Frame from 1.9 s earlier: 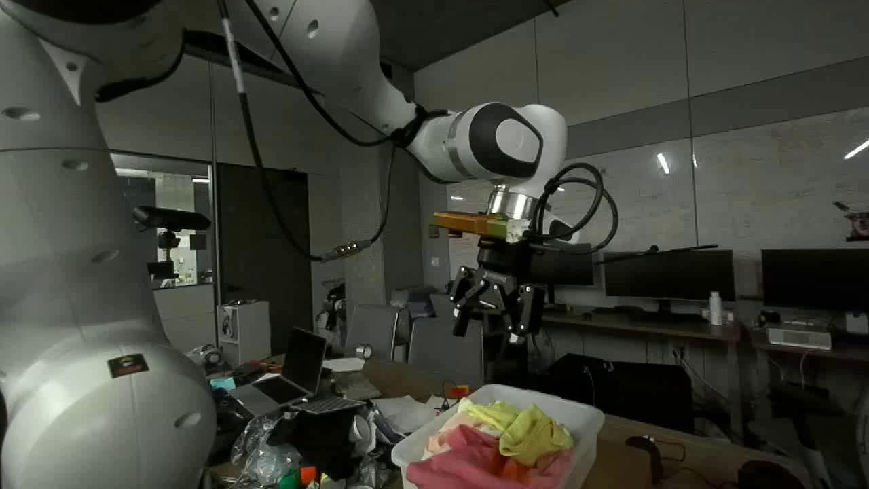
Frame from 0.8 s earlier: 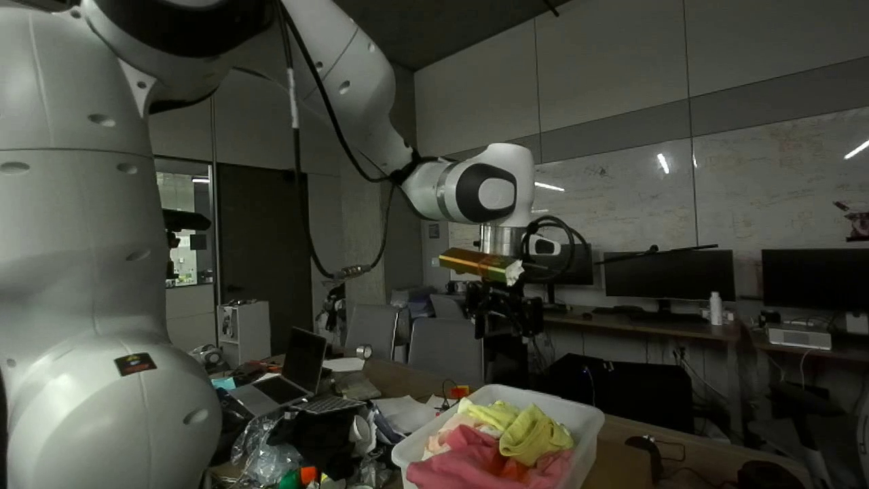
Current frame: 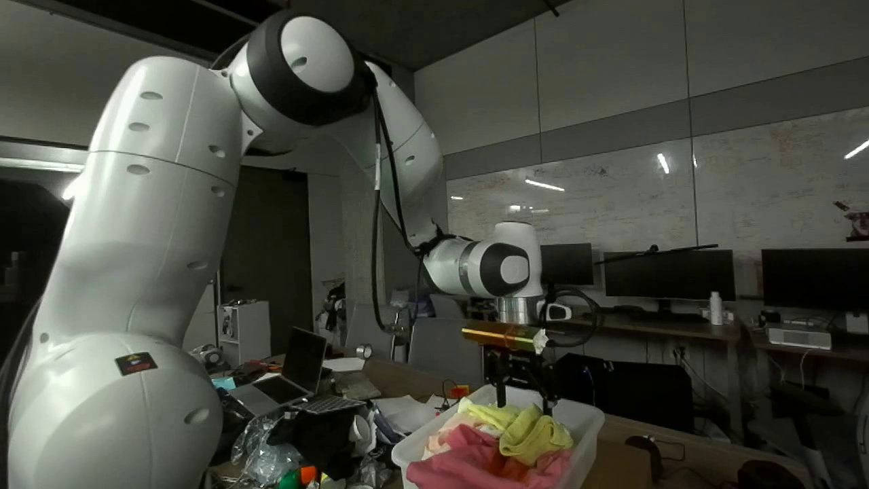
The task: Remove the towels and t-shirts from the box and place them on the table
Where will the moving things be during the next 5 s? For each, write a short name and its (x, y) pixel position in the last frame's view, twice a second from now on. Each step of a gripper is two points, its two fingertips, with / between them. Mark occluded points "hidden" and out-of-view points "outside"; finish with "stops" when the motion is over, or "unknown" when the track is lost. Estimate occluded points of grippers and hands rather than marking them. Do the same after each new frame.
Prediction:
yellow towel: (524, 431) (524, 431) (526, 432) (527, 428) (527, 418) (485, 367) (441, 338) (394, 346) (401, 345) hidden hidden
gripper: (547, 418)/(503, 406) (572, 437)/(525, 433) (575, 440)/(544, 438) (560, 438)/(556, 437) (543, 407)/(540, 407) (505, 341)/(502, 341) (451, 311)/(448, 311) (401, 322)/(399, 321) (409, 325)/(406, 324) (444, 339)/(422, 338) (489, 367)/(454, 366)

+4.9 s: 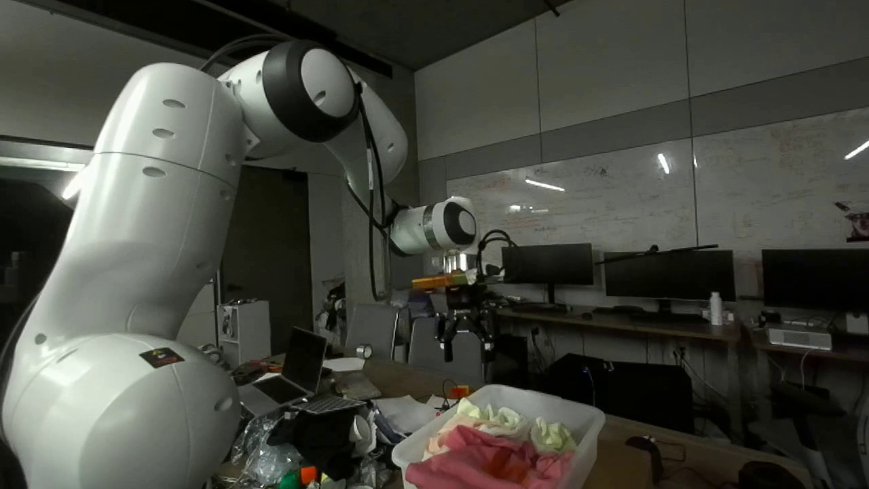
pink t-shirt: (486, 465) (486, 465) (486, 465) (486, 465) (486, 465) (486, 467) (485, 467) (481, 450) (470, 391) (450, 343) (430, 307)
peach t-shirt: (455, 451) (455, 451) (455, 451) (455, 451) (455, 451) (455, 452) (455, 452) hidden (498, 455) (488, 427) (477, 404)
white towel: (482, 431) (482, 431) (482, 431) (482, 431) (482, 431) (482, 434) (482, 435) hidden (467, 424) (449, 376) (431, 339)
gripper: (486, 361)/(451, 361) (479, 398)/(443, 389) (473, 416)/(430, 397) (492, 437)/(445, 418) (510, 459)/(463, 444) (511, 474)/(474, 464) (486, 473)/(477, 470) (482, 434)/(476, 432) (461, 360)/(457, 357) (443, 309)/(440, 306) (423, 274)/(421, 271)

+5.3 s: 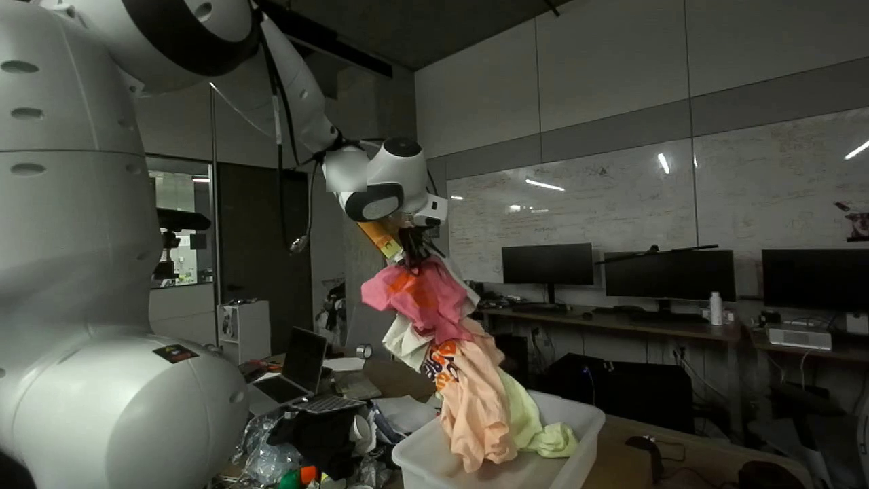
pink t-shirt: (420, 299) (405, 287) (388, 272) (377, 265) (386, 289) hidden hidden hidden hidden hidden hidden
peach t-shirt: (470, 395) (459, 382) (439, 363) (387, 358) (383, 421) (369, 467) stops
white towel: (421, 327) (409, 306) (391, 284) (381, 281) (391, 310) hidden hidden hidden hidden hidden hidden
gripper: (413, 265)/(411, 263) (400, 252)/(398, 250) (385, 235)/(382, 232) (378, 221)/(376, 218) (411, 285)/(400, 278) (488, 333)/(460, 322) (486, 325)/(458, 321) (454, 327)/(427, 325) (475, 342)/(445, 341) (493, 358)/(462, 356) (503, 366)/(471, 364)

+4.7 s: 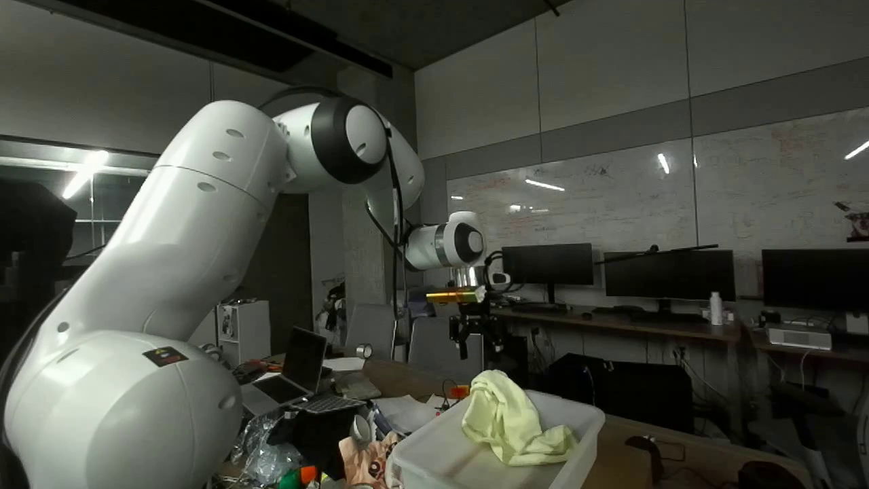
pale green towel: (513, 422) (513, 422) (513, 422) (513, 422) (512, 422) (512, 421) (510, 414) (506, 400) (490, 357) (471, 332) (444, 384)
gripper: (497, 361)/(466, 359) (506, 369)/(474, 367) (517, 377)/(482, 376) (512, 383)/(476, 383) (501, 389)/(480, 388) (492, 385)/(487, 385) (493, 383)/(488, 383) (499, 353)/(494, 353) (493, 302)/(489, 303) (464, 263)/(460, 263) (429, 254)/(425, 255)

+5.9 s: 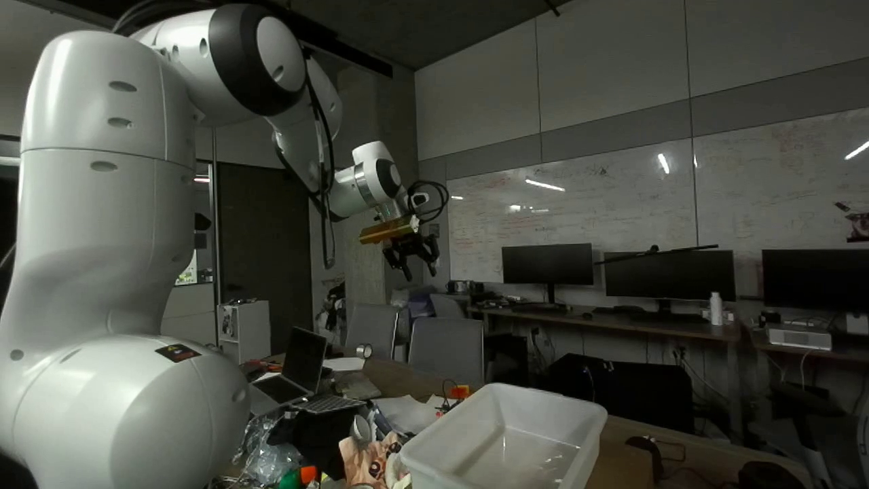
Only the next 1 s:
gripper: (433, 274)/(412, 278) (470, 295)/(438, 305) (493, 318)/(452, 326)

